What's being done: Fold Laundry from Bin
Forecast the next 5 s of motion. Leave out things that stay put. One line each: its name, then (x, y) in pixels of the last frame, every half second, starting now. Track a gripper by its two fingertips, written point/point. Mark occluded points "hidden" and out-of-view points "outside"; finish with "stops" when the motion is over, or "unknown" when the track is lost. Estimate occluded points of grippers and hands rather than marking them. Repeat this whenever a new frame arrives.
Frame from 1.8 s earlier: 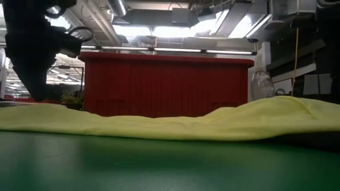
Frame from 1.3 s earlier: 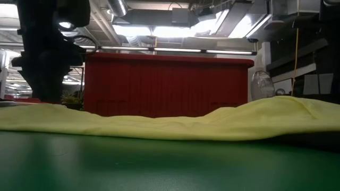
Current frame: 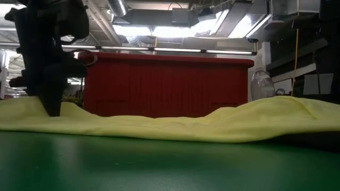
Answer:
yellow garment: (195, 122) (157, 112) (164, 105) (182, 108) (195, 111) (200, 111) (214, 114) (214, 114) (218, 113) stops
black garment: (316, 141) (284, 137) stops
left gripper: (55, 117)/(52, 115) (40, 81)/(38, 79) (120, 54)/(117, 54) (170, 68)/(167, 69) (201, 76)/(195, 80) (214, 56)/(204, 67) (222, 40)/(213, 59) (188, 73)/(180, 85) (217, 82)/(207, 91) (222, 76)/(214, 85) (220, 77)/(214, 86)
right gripper: outside outside outside outside (316, 61)/(333, 63) (315, 59)/(332, 62) (312, 57)/(328, 60) (280, 44)/(300, 45) (266, 48)/(282, 45) (221, 22)/(232, 25) (215, 20)/(226, 24)

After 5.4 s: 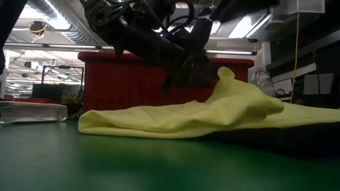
yellow garment: (218, 113) (218, 113) (217, 115) (217, 115) (217, 115) (216, 118) (216, 118) (207, 117) (186, 115) (180, 111) (198, 105)
black garment: (284, 137) (284, 137) (284, 137) (284, 137) (284, 137) (284, 137) (284, 137) (270, 137) (234, 135) (212, 134) (210, 134)
left gripper: (219, 78)/(214, 86) (225, 72)/(216, 79) (220, 67)/(212, 76) (201, 68)/(198, 73) (160, 76)/(156, 78) (134, 89)/(125, 95) (125, 107)/(115, 112) (113, 118)/(108, 117) (86, 106)/(82, 106) (90, 87)/(87, 89) (141, 59)/(141, 64)
right gripper: (210, 19)/(221, 22) (211, 38)/(222, 43) (243, 91)/(256, 96) (257, 91)/(271, 98) (231, 78)/(239, 85) (234, 101)/(246, 101) (238, 88)/(250, 91) (243, 57)/(255, 64) (255, 35)/(267, 39) (263, 19)/(274, 23) (264, 14)/(275, 17)

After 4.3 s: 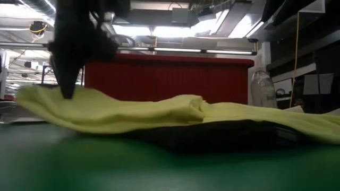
yellow garment: (173, 114) (191, 108) (209, 102) (227, 95) (277, 88) (274, 99) (271, 110) (271, 110) (271, 110) (270, 111) (269, 112)
left gripper: (70, 99)/(66, 99) (121, 70)/(119, 74) (172, 42)/(172, 48) (223, 13)/(226, 23) (300, 22)/(297, 33) (304, 35)/(294, 49) (307, 48)/(290, 65) (258, 57)/(246, 63) (215, 83)/(208, 86) (203, 89)/(197, 91) (196, 89)/(190, 91)
right gripper: (262, 21)/(274, 25) (263, 16)/(275, 19) (265, 11)/(276, 14) (266, 5)/(276, 8) outside outside outside (265, 32)/(275, 34) (257, 55)/(271, 54) (267, 76)/(286, 78) (281, 96)/(306, 101)

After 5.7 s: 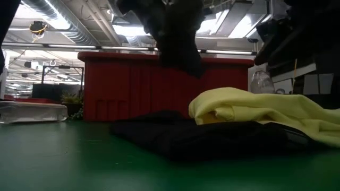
yellow garment: (268, 113) (271, 107) (268, 109) (264, 112) (261, 116) (262, 118) (267, 119) (268, 119) (268, 119) (270, 122) (272, 123)
black garment: (212, 137) (208, 135) (204, 133) (200, 131) (196, 129) (193, 131) (202, 133) (207, 133) (207, 133) (208, 134) (209, 136)
left gripper: (203, 74)/(198, 78) (201, 106)/(192, 109) (203, 100)/(194, 103) (207, 83)/(199, 88) (207, 77)/(200, 82) (196, 109)/(189, 110) (184, 115)/(178, 117) (195, 97)/(189, 101) (203, 98)/(196, 101) (205, 107)/(198, 109) (205, 110)/(197, 112)
right gripper: (256, 64)/(269, 66) (284, 89)/(306, 95) (291, 96)/(317, 103) (294, 97)/(321, 106) (296, 99)/(323, 109) (296, 104)/(321, 114) (296, 108)/(323, 114) (295, 96)/(324, 107) (248, 72)/(265, 80) (225, 101)/(242, 104) (221, 119)/(240, 120)

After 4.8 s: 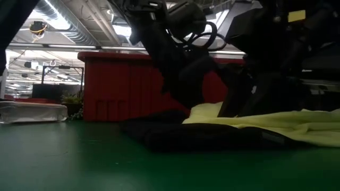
left gripper: (206, 111)/(199, 114) (203, 107)/(195, 110) (211, 79)/(205, 83) (223, 58)/(217, 65) (221, 95)/(211, 98) (215, 116)/(204, 118) (208, 104)/(200, 108) (207, 88)/(198, 95) (207, 90)/(195, 97) (189, 108)/(181, 115) (165, 120)/(156, 122)
right gripper: (219, 119)/(237, 119) (223, 119)/(244, 120) (232, 72)/(252, 72) (259, 66)/(274, 71) (266, 92)/(285, 96) (274, 109)/(295, 111) (275, 102)/(293, 105) (266, 85)/(280, 90) (267, 85)/(280, 90) (271, 96)/(286, 104) (285, 109)/(304, 112)

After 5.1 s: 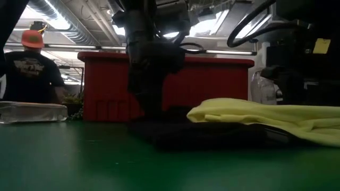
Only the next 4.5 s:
yellow garment: (272, 118) (272, 119) (271, 119) (268, 122) (265, 125) stops
black garment: (211, 133) (211, 133) (199, 131) (153, 121) (127, 101) (127, 91) (127, 81) (129, 82) (133, 86) (133, 83)
left gripper: (159, 122)/(150, 123) (158, 123)/(150, 124) (153, 118)/(148, 118) (127, 102)/(123, 102) (117, 56)/(113, 56) (115, 42)/(111, 42) (113, 28)/(108, 28) (115, 28)/(110, 28) (116, 28)/(112, 28) (113, 24)/(108, 24)
right gripper: (288, 112)/(308, 113) (288, 112)/(308, 113) (288, 112)/(308, 113) (288, 112)/(308, 113) (277, 109)/(295, 112) (223, 81)/(237, 87) (168, 53)/(179, 62) (153, 93)/(158, 105) (150, 122)/(155, 126) (157, 116)/(160, 119)

